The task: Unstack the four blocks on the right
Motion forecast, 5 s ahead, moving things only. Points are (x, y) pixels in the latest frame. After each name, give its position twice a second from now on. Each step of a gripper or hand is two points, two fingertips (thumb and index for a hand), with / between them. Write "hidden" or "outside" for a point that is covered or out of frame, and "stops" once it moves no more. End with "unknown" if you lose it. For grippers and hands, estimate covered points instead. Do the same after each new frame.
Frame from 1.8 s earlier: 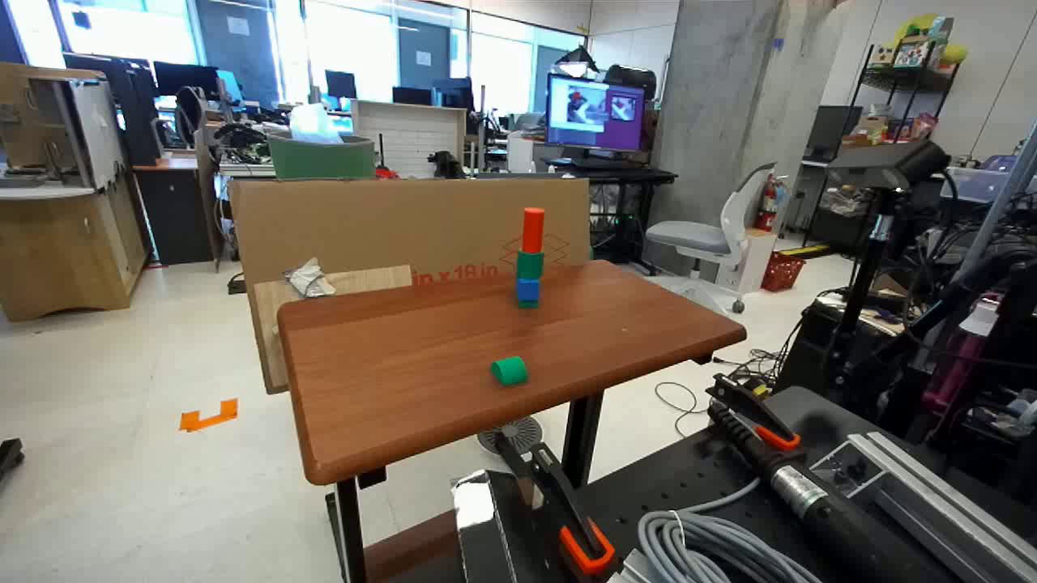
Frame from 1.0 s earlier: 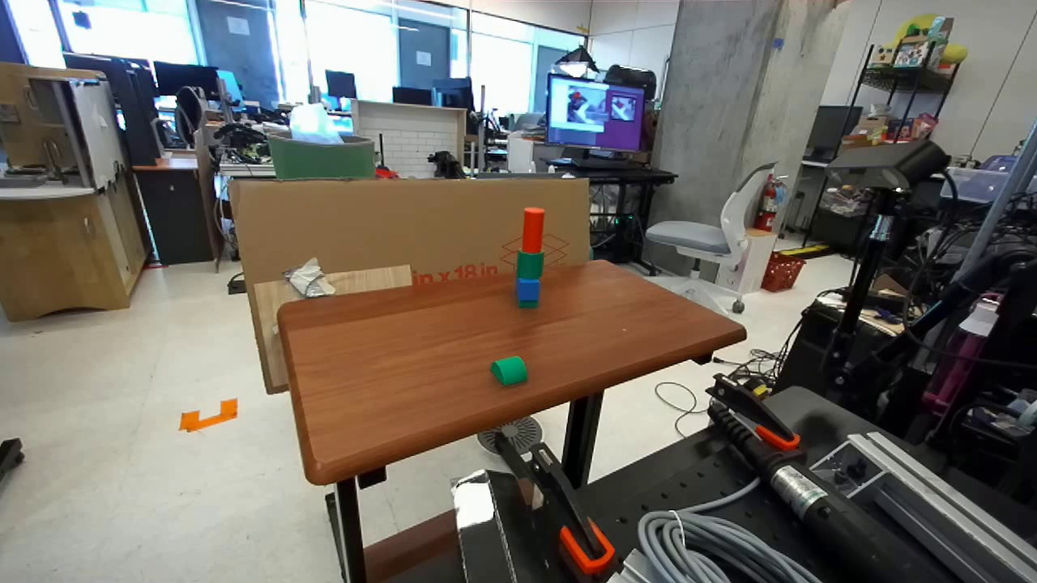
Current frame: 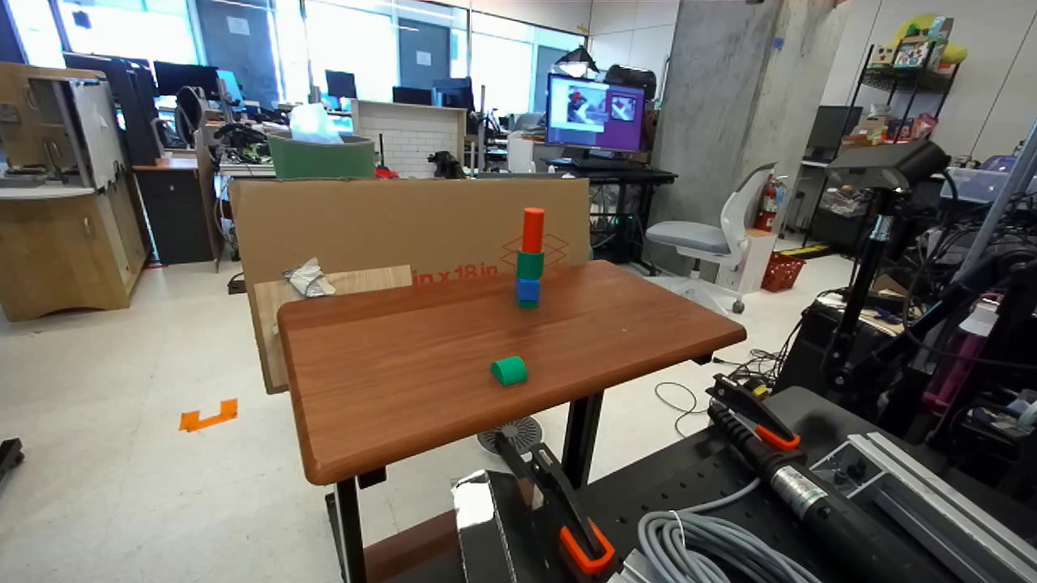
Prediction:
red-orange cylinder block: (533, 230) (533, 230) (533, 230) (533, 230) (533, 230) (533, 230) (533, 230) (533, 230) (535, 226) (539, 218) (561, 224)
human hand: outside outside outside outside (1016, 348)/(1002, 380) (1000, 376)/(977, 407) (988, 387)/(967, 416) (985, 394)/(964, 421) outside outside outside
gripper: (748, 4)/outside (637, 39)/(563, 34) (586, 73)/(519, 72) (568, 116)/(501, 114) (581, 152)/(516, 151) (586, 179)/(522, 181) (587, 199)/(525, 202) (578, 209)/(518, 212) (559, 217)/(526, 219) (555, 215)/(533, 216) (572, 168)/(550, 168)

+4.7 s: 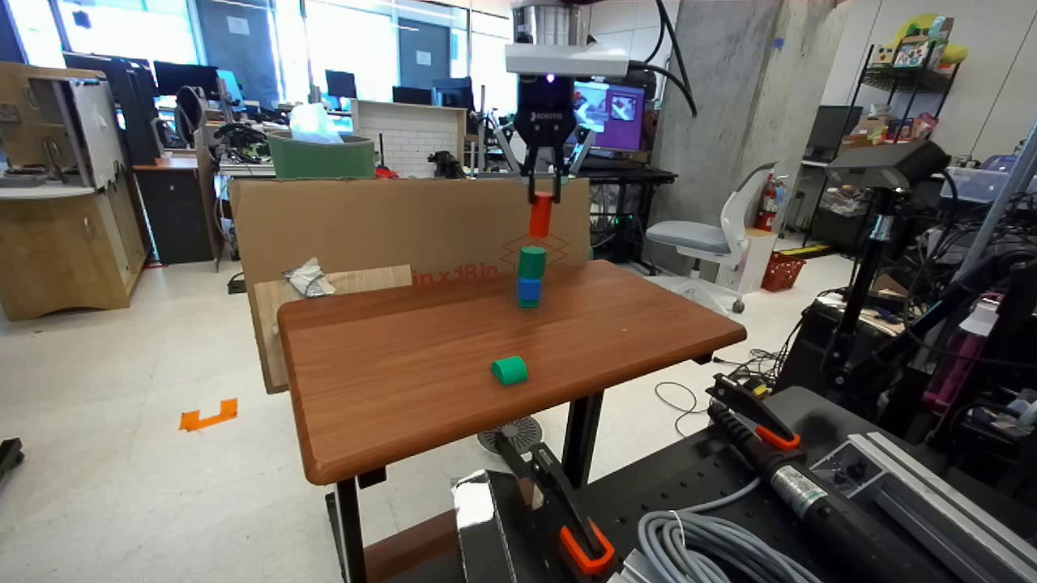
red-orange cylinder block: (541, 214) (578, 232) (615, 251) (644, 269) (642, 283) (640, 295) stops
human hand: outside outside outside (1016, 462)/(1000, 471) outside outside outside outside outside (1005, 432)/(988, 455) (987, 440)/(973, 456)
gripper: (555, 201)/(534, 202) (598, 159)/(576, 159) (638, 210)/(616, 211) (662, 262)/(641, 264) (657, 280)/(636, 283) (666, 253)/(618, 258) (642, 165)/(582, 166) (581, 153)/(517, 151) (572, 179)/(508, 179) (578, 207)/(514, 208) (578, 239)/(518, 239)

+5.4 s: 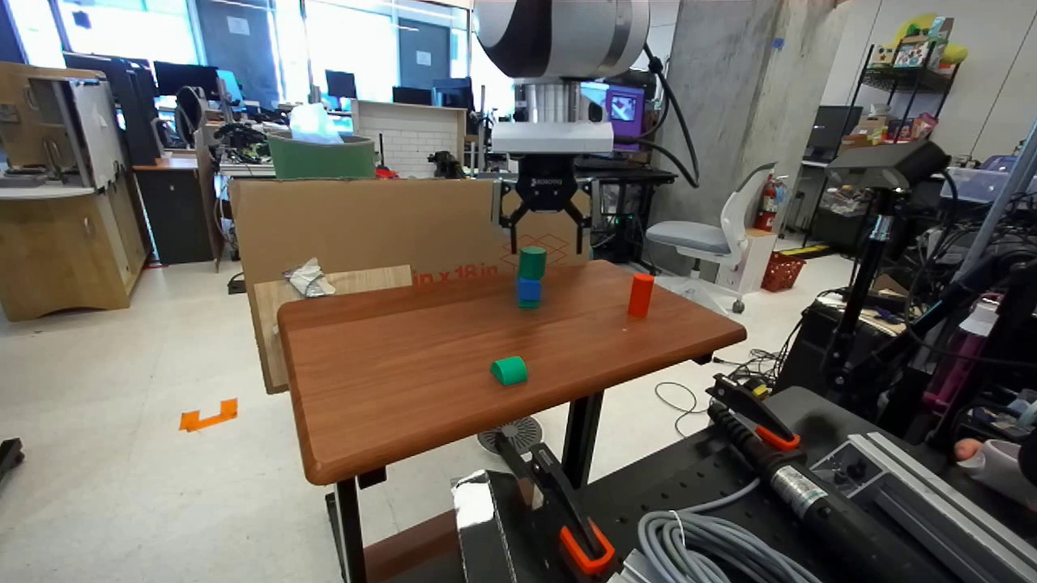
green cylinder block: (531, 262) (533, 262) (537, 261) (554, 253) (598, 256) (631, 293) (634, 317) (621, 322) stops
human hand: (969, 447)/(958, 457) (968, 445)/(958, 455) (977, 437)/(966, 450) outside outside outside outside outside outside outside (947, 359)/(931, 386)
gripper: (577, 252)/(518, 253) (567, 257)/(516, 258) (550, 260)/(524, 261) (563, 248)/(536, 249) (621, 249)/(593, 253) (659, 288)/(632, 296) (653, 315)/(628, 324) (646, 317)/(611, 330) (652, 275)/(594, 289) (621, 207)/(559, 210) (590, 187)/(532, 184)

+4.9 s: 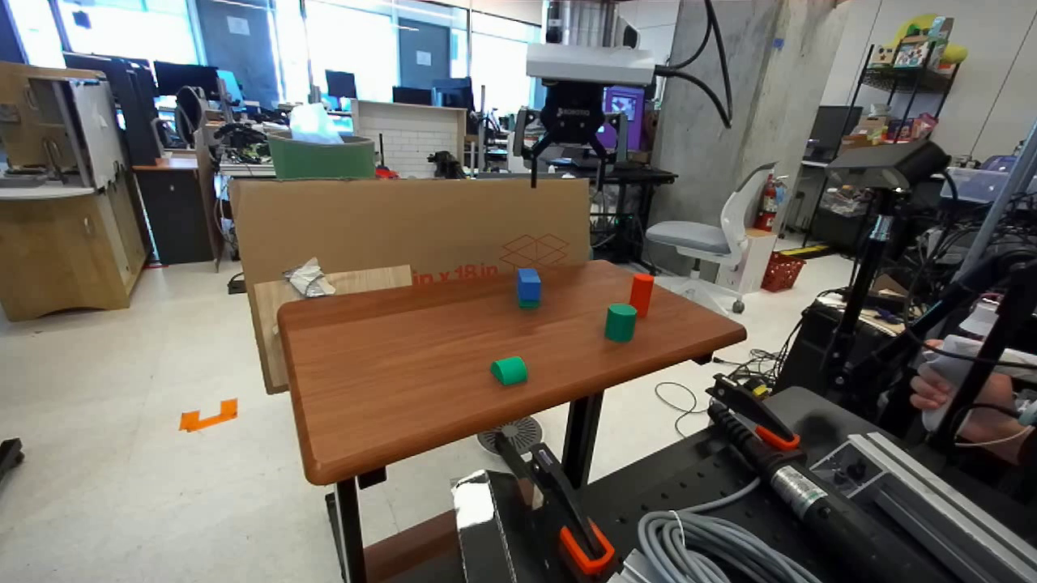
blue rectangular block: (528, 285) (528, 285) (528, 285) (528, 285) (528, 285) (528, 285) (528, 285) (534, 282) (551, 256) (580, 237) (620, 239)
human hand: (932, 345)/(917, 372) (985, 395)/(966, 419) outside (1008, 467)/(1003, 481) (979, 471)/(977, 483) (1020, 483)/(1012, 493) (1016, 483)/(1008, 492) (970, 467)/(964, 477) outside outside (983, 437)/(975, 463)
gripper: (596, 189)/(537, 187) (576, 194)/(521, 191) (572, 206)/(515, 204) (581, 241)/(522, 242) (584, 267)/(525, 269) (572, 279)/(514, 277) (562, 289)/(517, 289) (547, 290)/(525, 290) (555, 277)/(534, 277) (589, 240)/(568, 239) (643, 249)/(622, 248)

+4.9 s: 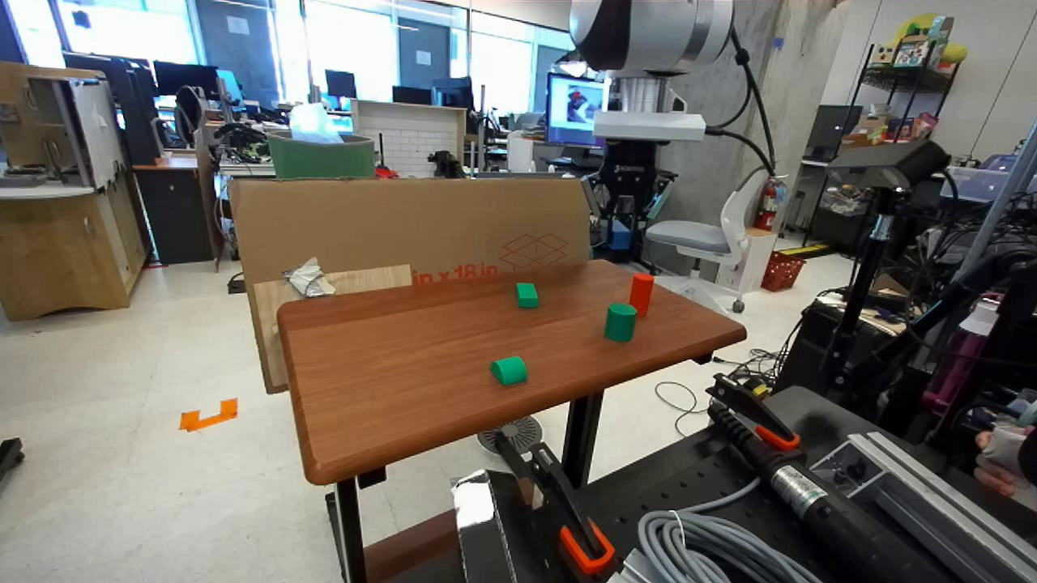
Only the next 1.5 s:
blue rectangular block: (619, 235) (621, 251) (624, 267) (625, 280)
gripper: (631, 244)/(610, 243) (646, 263)/(626, 263) (642, 277)/(612, 278) (648, 253)/(598, 255)

